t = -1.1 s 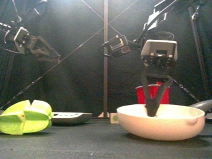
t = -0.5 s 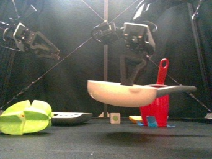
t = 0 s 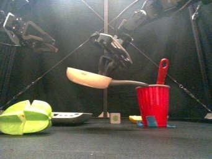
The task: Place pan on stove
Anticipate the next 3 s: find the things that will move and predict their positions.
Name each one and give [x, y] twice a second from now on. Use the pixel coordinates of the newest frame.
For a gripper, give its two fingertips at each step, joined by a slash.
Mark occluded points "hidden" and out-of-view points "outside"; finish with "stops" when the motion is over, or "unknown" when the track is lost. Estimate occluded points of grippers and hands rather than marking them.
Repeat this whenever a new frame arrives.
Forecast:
cream frying pan with gray handle: [94, 79] [78, 90] [73, 94] [71, 98] [70, 101] [70, 104] [70, 106]
right gripper: [102, 79]/[105, 79] [87, 90]/[90, 90] [82, 94]/[84, 95] [80, 98]/[82, 98] [79, 101]/[83, 102] [79, 104]/[84, 105] [78, 106]/[85, 108]

